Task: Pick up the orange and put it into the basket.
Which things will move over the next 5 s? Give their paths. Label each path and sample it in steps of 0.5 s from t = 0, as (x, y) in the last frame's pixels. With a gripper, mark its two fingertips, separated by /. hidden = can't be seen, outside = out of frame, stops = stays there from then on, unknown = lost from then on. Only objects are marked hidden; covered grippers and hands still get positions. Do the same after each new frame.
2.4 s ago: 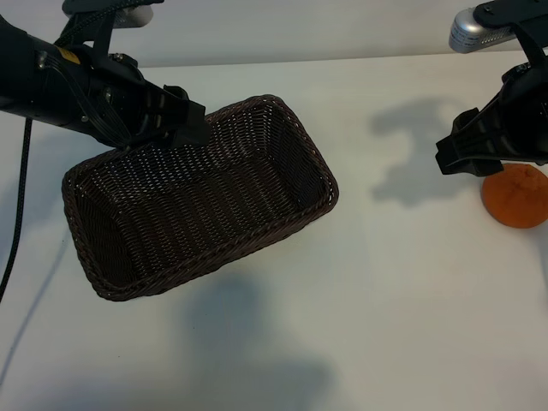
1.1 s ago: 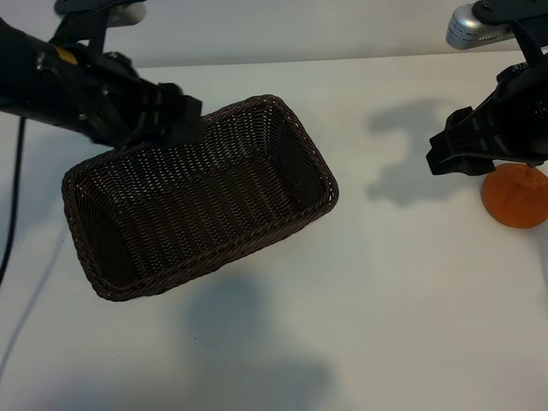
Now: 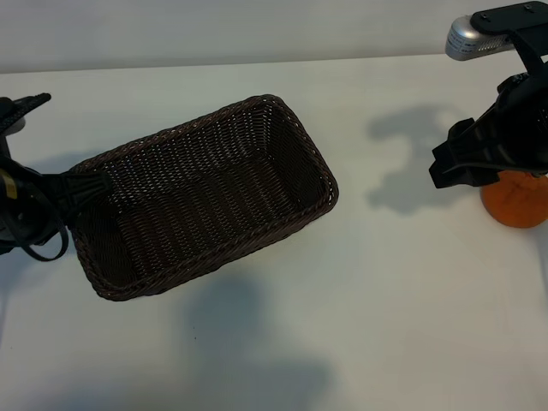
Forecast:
dark brown wicker basket: (200, 198) (200, 198) (200, 198) (204, 197) (206, 195) (204, 191) (229, 163) (254, 136) (277, 131) (302, 157) (306, 159)
robot's left gripper: (40, 228)/(87, 213) (66, 243)/(110, 227) (87, 257)/(128, 241) (95, 262)/(128, 249) (105, 258)/(122, 252) (100, 227)/(110, 223) (119, 207)/(129, 203) (144, 157)/(154, 154) (174, 145)/(183, 143) (212, 175)/(220, 173) (210, 164)/(219, 161)
robot's right gripper: (438, 178)/(478, 167) (439, 183)/(480, 171) (441, 189)/(481, 178) (441, 190)/(482, 179) (441, 190)/(482, 179) (441, 190)/(482, 179) (441, 190)/(481, 179) stops

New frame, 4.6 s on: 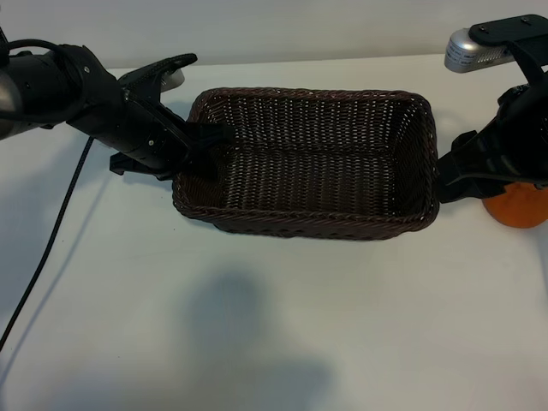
robot's left gripper: (212, 175)/(220, 173) (210, 163)/(219, 161) (212, 174)/(220, 171) (213, 176)/(222, 173) (201, 192)/(240, 180) (183, 166)/(223, 156) (150, 129)/(193, 123) (71, 91)/(120, 94) outside outside outside

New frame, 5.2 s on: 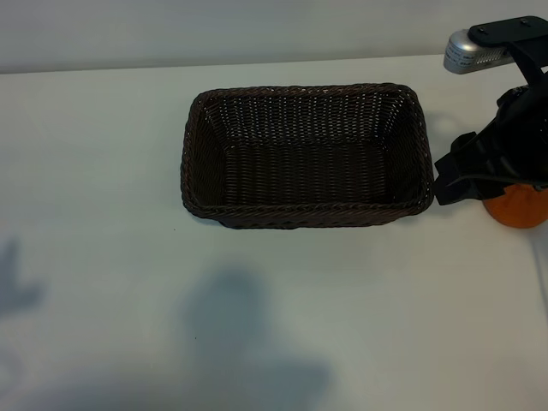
robot's right gripper: (440, 195)/(479, 185) (440, 195)/(479, 185) (441, 195)/(478, 184) (440, 195)/(478, 184) (441, 196)/(478, 183) (469, 183)/(509, 169) (485, 178)/(529, 165) (480, 169)/(526, 159) (505, 178)/outside (498, 180)/(541, 178) (514, 188)/(526, 188)

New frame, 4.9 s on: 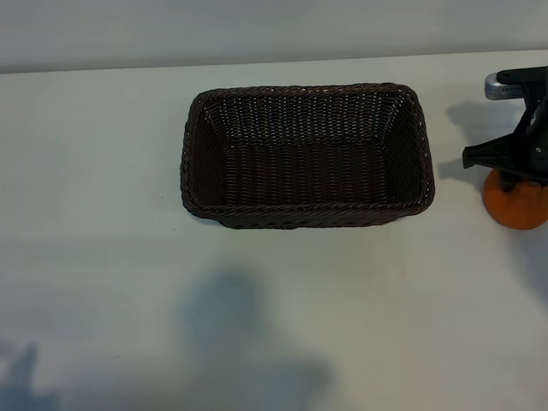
orange: (518, 197) (527, 185) (543, 125) (483, 121) (400, 136) (334, 152) (333, 173) (324, 172) (319, 182) stops
robot's right gripper: (505, 187)/(535, 186) (526, 178)/(533, 177) (546, 102)/outside (468, 77)/(476, 76) (359, 99)/(366, 97) (328, 138)/(334, 135) (326, 166)/(332, 164) (303, 153)/(330, 143) (298, 134)/(338, 118) (405, 82)/(445, 74) (499, 61)/(543, 58)

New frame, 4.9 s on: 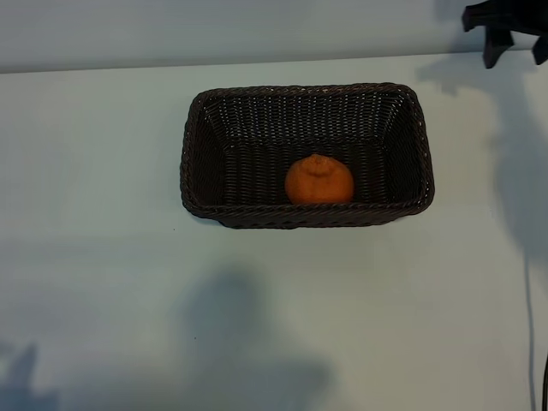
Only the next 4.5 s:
robot's right gripper: (493, 62)/(536, 58) (526, 13)/outside outside outside outside outside outside outside outside outside

